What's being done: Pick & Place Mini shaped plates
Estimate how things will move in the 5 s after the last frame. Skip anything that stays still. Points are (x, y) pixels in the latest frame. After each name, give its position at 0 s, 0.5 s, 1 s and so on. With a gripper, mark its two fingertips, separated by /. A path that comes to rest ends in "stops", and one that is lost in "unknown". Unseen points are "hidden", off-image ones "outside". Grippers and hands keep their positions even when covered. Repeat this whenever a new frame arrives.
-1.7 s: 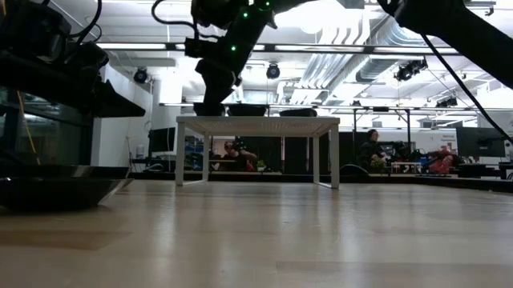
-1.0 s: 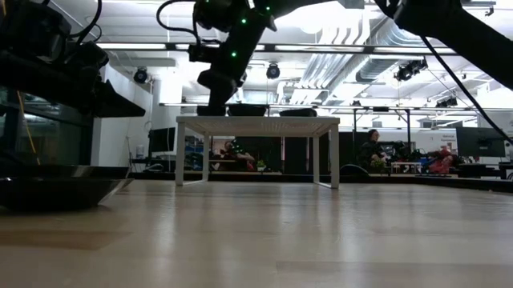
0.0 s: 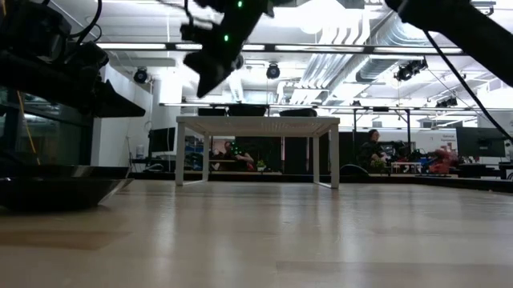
black teardrop-shaped dish: (56, 194) (56, 194) (56, 194) (56, 194) (56, 194) (56, 194) (56, 194) (56, 194) (56, 194) (56, 194) (47, 172)
robot's right gripper: (199, 96)/(199, 96) (176, 48)/(176, 48) (208, 37)/(208, 37) (215, 36)/(215, 36) (177, 95)/(177, 95) (103, 145)/(140, 161) (110, 161)/(142, 175) (111, 177)/(140, 189) (106, 187)/(136, 199) (113, 189)/(126, 194) (108, 183)/(109, 183)

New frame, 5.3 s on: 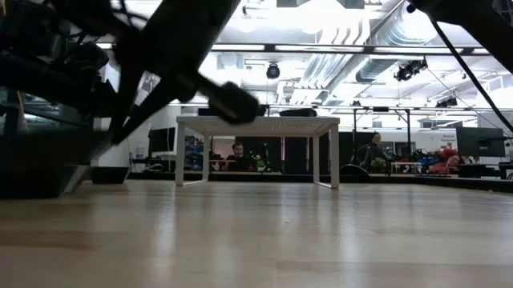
black teardrop-shaped dish: (42, 150) (154, 62) (261, 29) (270, 57) (293, 76) (301, 86) (304, 106) (307, 110) stops
robot's right gripper: (112, 141)/(112, 141) (202, 64)/(202, 64) (293, 31)/(293, 31) (291, 53)/(291, 53) (304, 74)/(304, 74) (311, 83)/(311, 83) (314, 108)/(314, 108) (311, 110)/(311, 110) (311, 109)/(312, 111) (312, 100)/(315, 104) (309, 59)/(312, 65)

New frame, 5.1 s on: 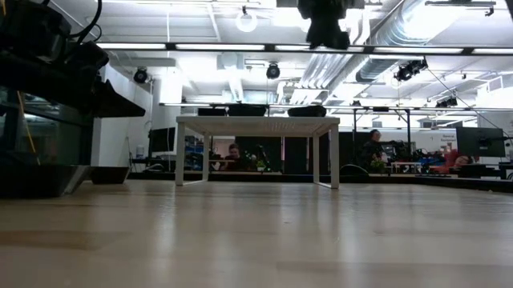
robot's left gripper: (142, 114)/(142, 114) (142, 114)/(142, 114) (142, 114)/(142, 114) (143, 109)/(143, 108) (111, 92)/(107, 89) (63, 114)/(59, 109) (67, 118)/(61, 113) (68, 151)/(55, 148) (70, 158)/(49, 156) (60, 167)/(40, 165) (49, 166)/(47, 166)
robot's right gripper: (307, 43)/(310, 49) (287, 6)/(293, 13) outside outside outside outside outside stops

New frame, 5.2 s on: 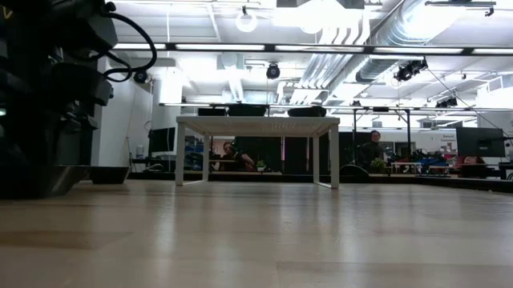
black angular dish: (38, 181) (92, 141) (160, 75) (210, 29) (225, 21) (229, 41) (235, 60) (241, 77) (249, 86) (248, 88) (244, 96)
robot's left gripper: (48, 166)/(48, 166) (94, 130)/(94, 130) (159, 61)/(159, 61) (200, 21)/(200, 21) (210, 22)/(210, 22) (214, 40)/(214, 40) (225, 74)/(225, 74) (224, 78)/(224, 78) (234, 85)/(234, 85) (231, 87)/(231, 87) (227, 93)/(227, 93)

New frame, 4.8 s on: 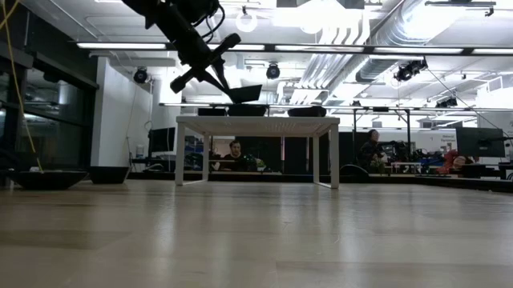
black angular dish: (244, 94) (244, 99) (246, 98) (247, 102) (247, 103) (247, 103) (247, 108) stops
robot's left gripper: (227, 92)/(227, 92) (228, 97)/(228, 97) (229, 94)/(230, 93) (228, 95)/(230, 93) (228, 95)/(230, 93) (229, 94)/(231, 92) (226, 96)/(236, 89) (229, 92)/(240, 84) (224, 78)/(231, 69) (180, 58)/(183, 50) (143, 56)/(139, 50)

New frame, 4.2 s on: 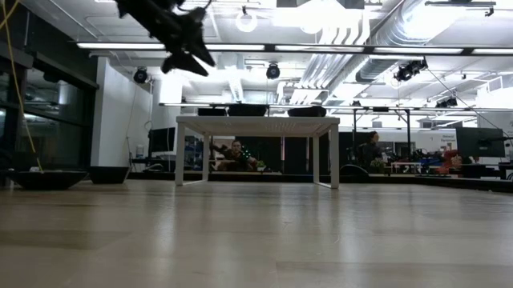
black oval dish: (47, 180) (47, 180) (47, 180) (47, 180) (47, 180) (47, 180) (48, 178) (55, 178) (64, 180) stops
robot's left gripper: (207, 73)/(213, 65) (166, 50)/(167, 42) (132, 57)/(127, 53) (81, 113)/(74, 111) (62, 147)/(57, 142) (67, 152)/(58, 152) (52, 166)/(40, 171) (48, 171)/(35, 178) (58, 163)/(44, 171) stops

